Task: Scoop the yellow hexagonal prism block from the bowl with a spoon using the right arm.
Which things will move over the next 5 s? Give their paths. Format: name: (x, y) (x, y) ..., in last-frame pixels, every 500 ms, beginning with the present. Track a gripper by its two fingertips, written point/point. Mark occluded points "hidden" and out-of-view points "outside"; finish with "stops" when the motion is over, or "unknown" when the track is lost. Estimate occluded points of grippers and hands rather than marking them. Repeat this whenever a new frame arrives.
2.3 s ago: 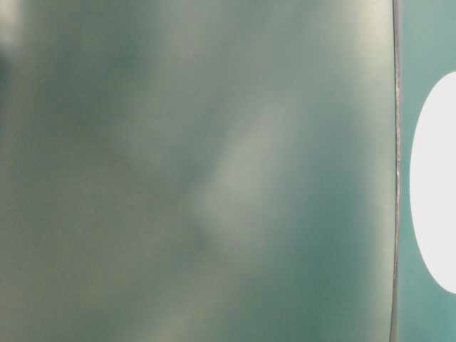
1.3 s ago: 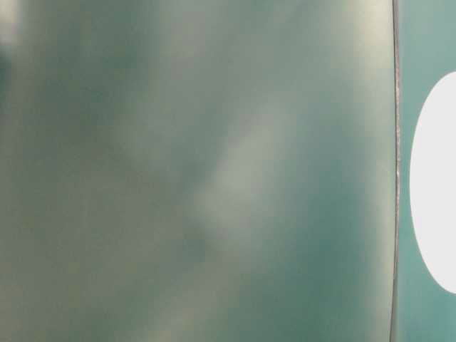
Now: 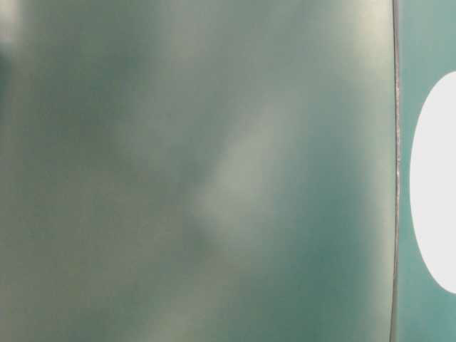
red plastic spoon: hidden hidden hidden hidden hidden hidden (369, 44) (340, 55) (344, 81) (385, 111) (409, 118)
robot's right gripper: outside outside outside outside outside outside outside outside/(302, 17) (313, 51)/(319, 59) (360, 101)/(359, 101) (425, 109)/(416, 107)

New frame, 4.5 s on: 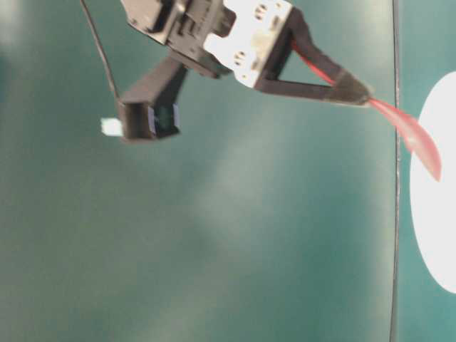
red plastic spoon: (385, 112) (409, 118) (432, 124) (416, 152) (400, 180) (397, 186) (395, 188) (379, 188) (359, 189) (342, 170) (356, 117)
robot's right gripper: (361, 102)/(359, 101) (426, 110)/(416, 108) (438, 134)/(426, 129) (413, 181)/(404, 171) (383, 183)/(377, 174) (374, 182)/(369, 173) (372, 184)/(368, 174) (373, 184)/(368, 174) (332, 184)/(330, 176) (327, 171)/(326, 165) (334, 87)/(335, 89)

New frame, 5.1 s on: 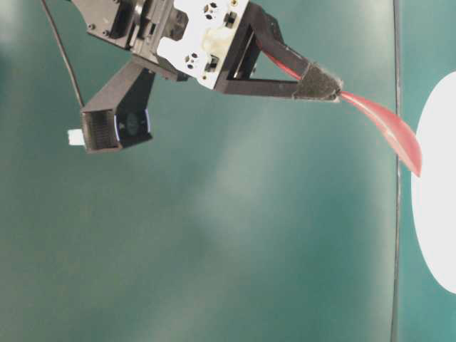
red plastic spoon: (361, 105) (380, 67) (399, 82) (417, 98) (428, 122) (434, 155) (420, 189) (403, 205) (387, 214) (370, 223) (353, 226)
robot's right gripper: (337, 81)/(339, 81) (352, 45)/(354, 42) (400, 64)/(395, 59) (423, 90)/(413, 83) (431, 124)/(420, 114) (432, 164)/(421, 150) (410, 205)/(401, 188) (398, 218)/(391, 201) (361, 230)/(359, 212) (348, 235)/(347, 216) (289, 239)/(293, 221)

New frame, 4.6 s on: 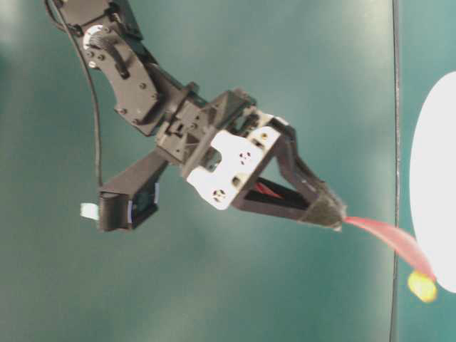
red plastic spoon: (366, 225) (348, 226) (331, 228) (313, 229) (335, 202) (326, 170) (266, 94) (375, 29) hidden hidden hidden
robot's right gripper: (331, 235)/(332, 217) (281, 238)/(285, 221) (277, 237)/(282, 220) (277, 237)/(282, 220) (300, 213)/(302, 198) (293, 180)/(297, 169) (217, 71)/(234, 83) outside outside outside outside

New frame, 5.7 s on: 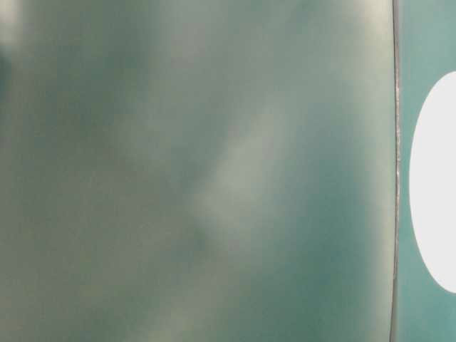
white bowl: (437, 182) (437, 182) (437, 182) (437, 182) (437, 182) (437, 182) (432, 179) (430, 168) (435, 164) stops
robot's right gripper: outside outside (431, 88)/(389, 125) (418, 234)/(364, 261) (427, 324)/outside outside outside outside outside outside outside

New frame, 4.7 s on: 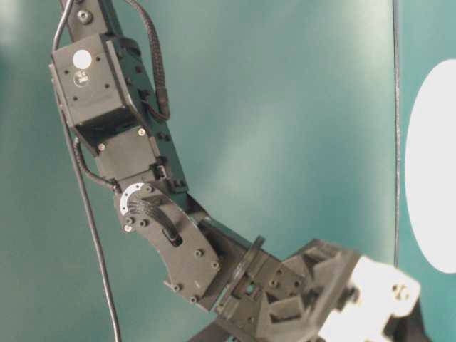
yellow hexagonal block: hidden hidden hidden hidden hidden hidden hidden hidden (411, 251) (406, 217) hidden
white bowl: (435, 166) (435, 166) (435, 165) (435, 161) (436, 155) (436, 152) stops
robot's right gripper: outside outside outside outside outside outside outside outside outside/(378, 323) (406, 231)/(386, 221) (401, 210)/(373, 196)

